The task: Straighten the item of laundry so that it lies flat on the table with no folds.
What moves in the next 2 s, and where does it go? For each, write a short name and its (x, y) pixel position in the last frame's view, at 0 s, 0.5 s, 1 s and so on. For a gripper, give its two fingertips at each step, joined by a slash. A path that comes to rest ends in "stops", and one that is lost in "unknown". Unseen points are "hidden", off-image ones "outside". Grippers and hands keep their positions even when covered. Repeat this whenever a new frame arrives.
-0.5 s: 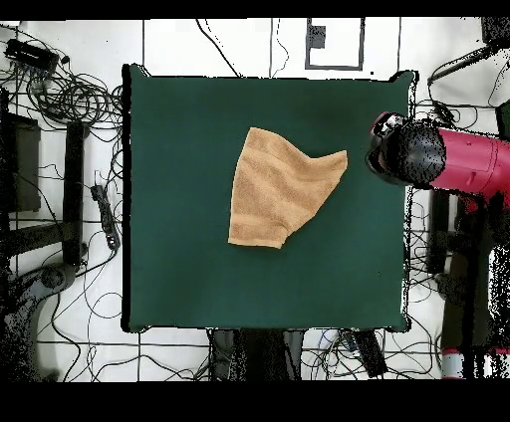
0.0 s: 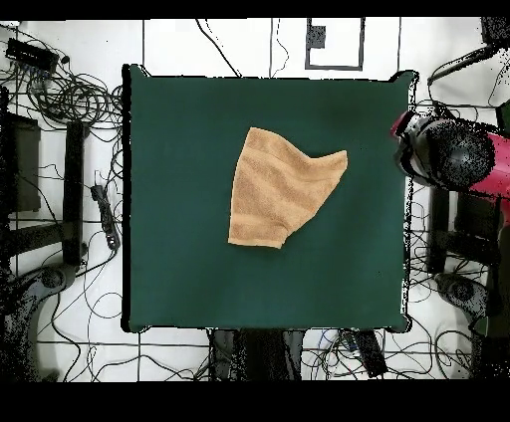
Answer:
gripper: (409, 121)/(425, 132) (388, 119)/(405, 126) (332, 112)/(349, 118) (289, 109)/(304, 115) (261, 113)/(275, 123)

